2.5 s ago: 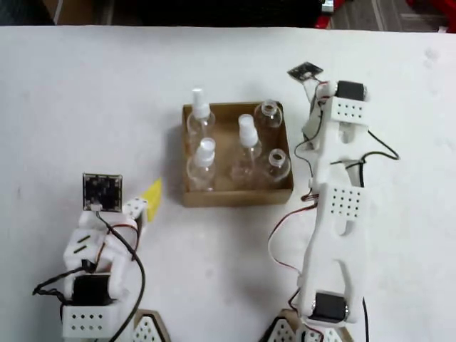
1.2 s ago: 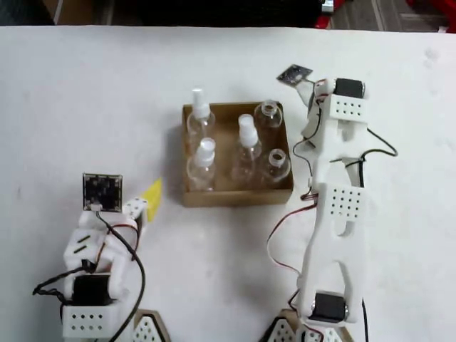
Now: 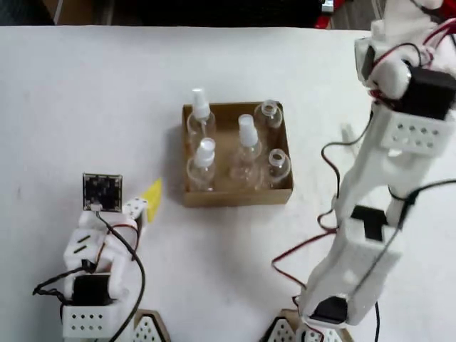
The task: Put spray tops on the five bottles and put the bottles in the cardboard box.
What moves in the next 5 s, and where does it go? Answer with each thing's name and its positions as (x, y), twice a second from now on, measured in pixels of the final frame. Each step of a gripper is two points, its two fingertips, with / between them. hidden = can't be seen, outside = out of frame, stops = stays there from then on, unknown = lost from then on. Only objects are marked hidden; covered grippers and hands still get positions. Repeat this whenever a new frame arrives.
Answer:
white spray top with tube: hidden (373, 63) (330, 36) (272, 28) (283, 21) (281, 36) (279, 51) (277, 67) (275, 82) (277, 98) (278, 113)
right gripper: (373, 72)/(388, 71) (366, 67)/(383, 65) (316, 29)/(338, 31) (259, 18)/(282, 14) (269, 14)/(294, 10) (269, 25)/(291, 23) (267, 40)/(288, 38) (266, 55)/(286, 53) (265, 68)/(285, 66) (267, 75)/(291, 71) (269, 82)/(298, 76)

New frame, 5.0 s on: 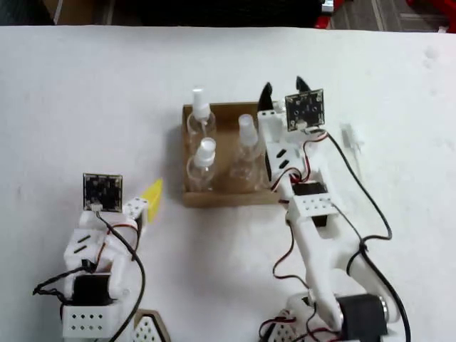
white spray top with tube: (352, 142) (352, 142) hidden (352, 142) hidden hidden hidden hidden (407, 104) (385, 104) (352, 101)
right gripper: (269, 82)/(298, 76) (270, 85)/(298, 78) (341, 35)/(375, 37) (358, 108)/(389, 106) (347, 126)/(374, 122) (340, 140)/(361, 134) (348, 136)/(362, 130) (374, 107)/(389, 105) (406, 83)/(422, 82) (387, 61)/(407, 65) (347, 66)/(367, 68)

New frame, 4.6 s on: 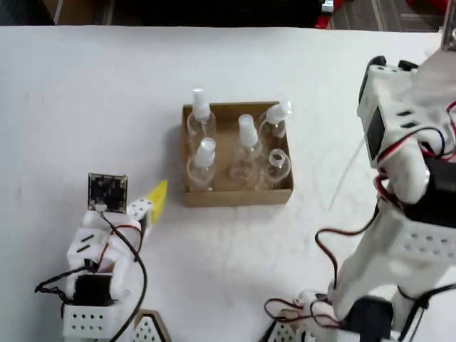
white spray top with tube: (380, 104) (346, 100) (332, 99) (317, 92) (301, 89) (292, 97) (287, 98) (295, 88) (294, 90) (296, 99) (296, 104)
right gripper: (381, 57)/(401, 61) (338, 68)/(358, 69) (325, 68)/(345, 67) (310, 63)/(330, 59) (292, 60)/(311, 56) (282, 69)/(300, 64) (276, 72)/(293, 66) (284, 61)/(303, 56) (284, 63)/(302, 58) (286, 73)/(304, 68) (285, 78)/(303, 73)

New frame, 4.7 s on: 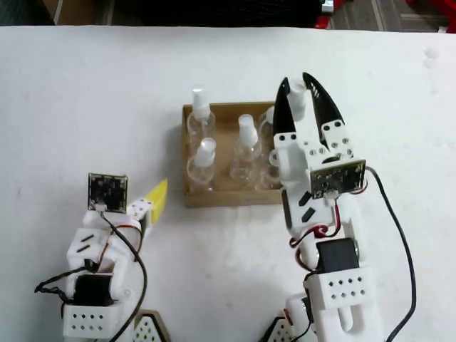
white spray top with tube: (297, 103) (291, 106) (284, 117) (286, 127) (286, 140) (286, 146) (283, 147) (276, 150) (271, 153) hidden hidden
right gripper: (286, 77)/(304, 72) (280, 81)/(297, 76) (275, 94)/(290, 91) (278, 107)/(293, 104) (278, 120)/(293, 117) (277, 126)/(293, 123) (274, 129)/(294, 123) (266, 133)/(286, 126) (264, 132)/(283, 126) (276, 125)/(298, 118) (282, 134)/(307, 126)

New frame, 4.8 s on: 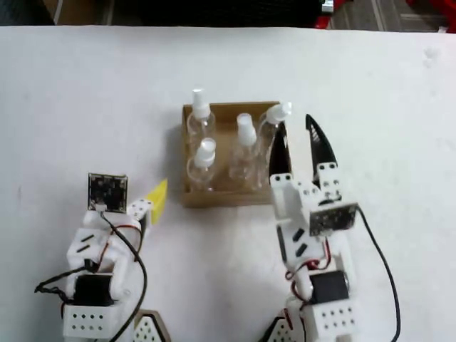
left gripper: (109, 182)/(167, 178) (105, 182)/(146, 177) (100, 181)/(125, 175) (98, 181)/(114, 175) (101, 181)/(116, 175) (103, 182)/(119, 176) (116, 192)/(126, 191) (114, 211)/(121, 211) (113, 222)/(119, 222) stops
right gripper: (282, 121)/(308, 114) (282, 152)/(307, 145) (282, 184)/(306, 176) (281, 207)/(303, 200) (280, 219)/(300, 212) (280, 229)/(297, 223) (292, 222)/(302, 222) (294, 227)/(302, 228) (294, 234)/(301, 235) stops

